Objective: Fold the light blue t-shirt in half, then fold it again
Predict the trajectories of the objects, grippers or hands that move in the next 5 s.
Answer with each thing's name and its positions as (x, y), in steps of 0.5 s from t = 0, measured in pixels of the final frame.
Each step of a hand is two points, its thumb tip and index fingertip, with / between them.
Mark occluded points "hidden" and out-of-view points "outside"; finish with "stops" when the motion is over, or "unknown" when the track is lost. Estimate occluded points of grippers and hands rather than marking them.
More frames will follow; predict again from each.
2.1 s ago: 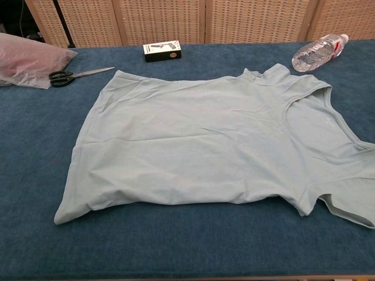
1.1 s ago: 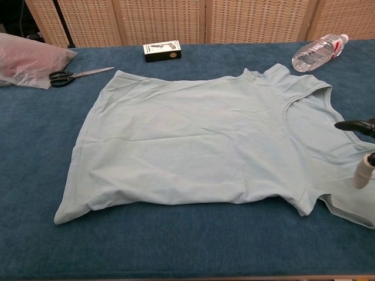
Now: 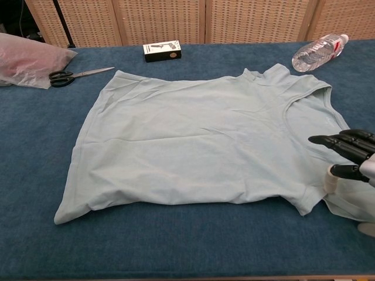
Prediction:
left robot hand: outside outside outside outside outside outside (6, 214)/(29, 144) (23, 238)/(54, 191) (40, 235)/(66, 192) (51, 230)/(74, 191) (64, 225)/(84, 189)
right robot hand: (359, 227)/(329, 193) (364, 219)/(343, 191) (362, 212)/(352, 200) (355, 205)/(350, 202) (354, 201)/(349, 198) (357, 191)/(353, 188) (360, 184)/(355, 181) (361, 182)/(356, 179) (364, 178)/(359, 175) (369, 171)/(363, 168) (369, 169)/(364, 166)

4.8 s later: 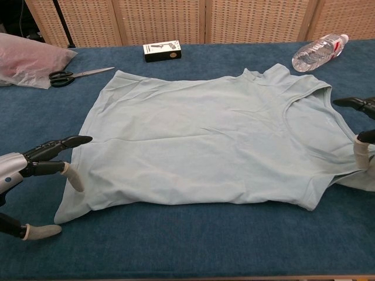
light blue t-shirt: (215, 142) (215, 142) (215, 142) (215, 142) (215, 141) (213, 141) (209, 145) (204, 163) (200, 184) (197, 202) (198, 211)
left robot hand: (60, 229)/(81, 190) (70, 220)/(88, 187) (67, 204)/(79, 189) (63, 204)/(60, 198) (63, 202)/(60, 196) (57, 198)/(52, 193) (24, 199)/(16, 194) (7, 222)/(5, 216) (0, 248)/(0, 242) (0, 276)/(0, 275) outside
right robot hand: (369, 170)/(364, 167) (370, 168)/(365, 165) (370, 168)/(365, 165) (370, 168)/(365, 165) (371, 166)/(366, 163) (374, 164)/(370, 160) (372, 184)/(367, 180) (374, 233)/(372, 228) (374, 277)/(374, 272) (374, 280)/(374, 280) (374, 280)/(374, 280)

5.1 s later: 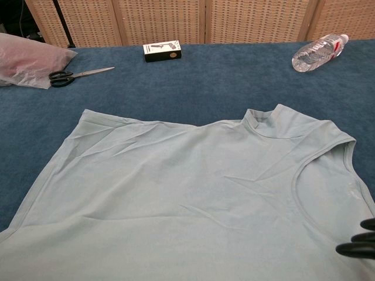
light blue t-shirt: (198, 212) (198, 198) (198, 188) (197, 177) (198, 167) (200, 160) (203, 159) (205, 155) stops
left robot hand: outside (0, 220)/(0, 212) (15, 166)/(12, 160) (38, 132)/(34, 127) (58, 116)/(53, 112) (69, 109)/(66, 105) (80, 117)/(77, 112) (79, 114)/(75, 109) (75, 121)/(91, 73) (69, 120)/(90, 62) (66, 119)/(87, 61)
right robot hand: (374, 280)/(374, 280) (374, 234)/(374, 229) (344, 176)/(340, 174) (319, 132)/(314, 130) (309, 111)/(304, 109) (307, 101)/(303, 99) (305, 109)/(302, 107) (306, 111)/(304, 108) (306, 111)/(304, 108) (313, 120)/(294, 91) (319, 111)/(301, 60)

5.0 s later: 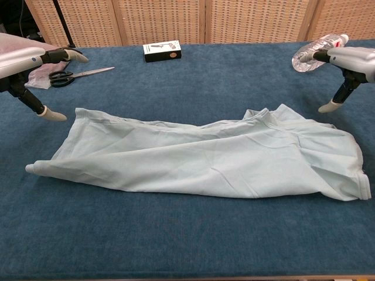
left robot hand: (66, 119)/(87, 61) (64, 117)/(86, 58) (62, 115)/(84, 56) (61, 121)/(83, 63) (68, 123)/(89, 72) (85, 116)/(101, 74) (94, 124)/(107, 92) (94, 127)/(102, 109) (92, 129)/(97, 114) (89, 128)/(91, 116) (82, 124)/(83, 114)
right robot hand: (319, 111)/(301, 60) (321, 95)/(312, 42) (343, 66)/(359, 0) outside outside outside outside outside outside outside outside

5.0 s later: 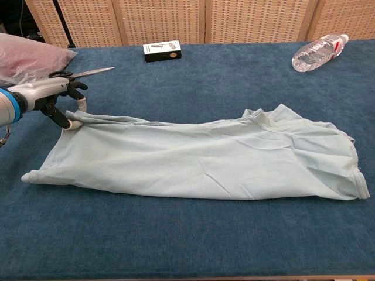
light blue t-shirt: (203, 157) (164, 147) (83, 128) (43, 121) (47, 121) (69, 116) (87, 119) (93, 120) (94, 122) stops
left robot hand: (82, 124)/(83, 114) (50, 109)/(52, 100) outside outside outside (17, 50)/(21, 40) (73, 68)/(78, 58) (104, 77)/(109, 68) (121, 93)/(127, 84) (135, 109)/(156, 61) (102, 88)/(123, 39)

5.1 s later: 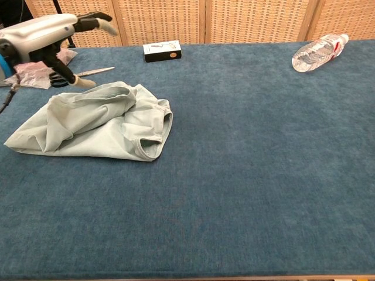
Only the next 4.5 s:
left robot hand: (95, 84)/(117, 34) (40, 97)/(53, 81) (45, 108)/(57, 94) (44, 112)/(55, 99) (50, 116)/(60, 105) (52, 116)/(62, 108) (53, 111)/(61, 107) (57, 103)/(66, 103) (72, 107)/(80, 110) (89, 122)/(97, 126)

